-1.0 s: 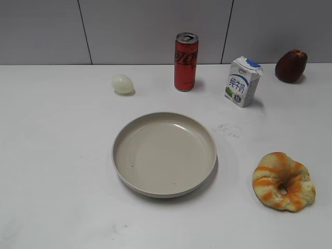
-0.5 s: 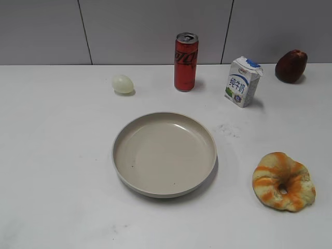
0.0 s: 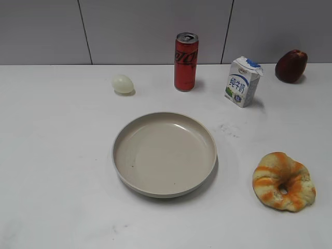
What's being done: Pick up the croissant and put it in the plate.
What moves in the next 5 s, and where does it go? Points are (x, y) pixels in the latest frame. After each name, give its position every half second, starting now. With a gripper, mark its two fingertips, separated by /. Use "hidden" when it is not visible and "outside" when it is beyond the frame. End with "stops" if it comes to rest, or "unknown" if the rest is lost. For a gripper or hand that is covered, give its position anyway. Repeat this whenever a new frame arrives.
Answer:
ring-shaped orange-striped croissant: (284, 182) (284, 182) (284, 182) (283, 183) (266, 171) (192, 119) (169, 147) (170, 151) stops
robot's right gripper: outside outside (281, 163)/(306, 155) (280, 179)/(296, 173) (278, 171)/(288, 167) (180, 104)/(188, 98) (161, 143)/(170, 135) (154, 110)/(177, 95) (230, 38)/(257, 31) (318, 65)/outside outside

